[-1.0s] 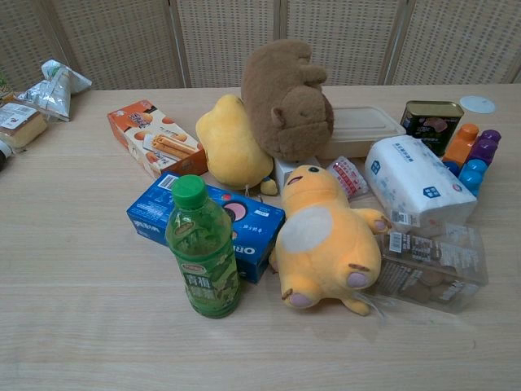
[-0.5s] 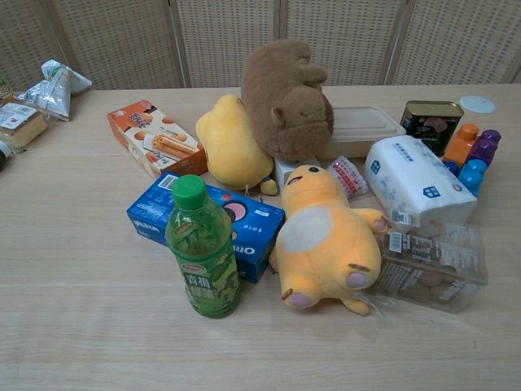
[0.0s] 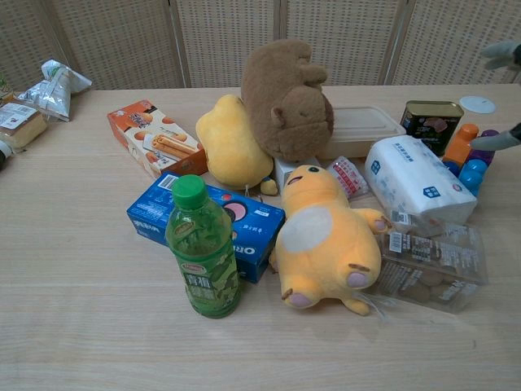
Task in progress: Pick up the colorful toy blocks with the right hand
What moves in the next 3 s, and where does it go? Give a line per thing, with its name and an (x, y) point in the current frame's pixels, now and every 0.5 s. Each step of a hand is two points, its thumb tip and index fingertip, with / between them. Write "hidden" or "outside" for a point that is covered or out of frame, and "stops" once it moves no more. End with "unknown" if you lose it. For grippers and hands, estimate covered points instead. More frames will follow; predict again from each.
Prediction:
colorful toy blocks: (470, 160) (470, 160) (472, 161) (485, 166) (492, 166) (487, 137) (489, 80)
right robot hand: (471, 144)/(481, 53) (433, 142)/(448, 65) (448, 152)/(462, 84) (472, 157)/(480, 108) (476, 155)/(484, 117) (474, 119)/(486, 87) (477, 59)/(493, 22)

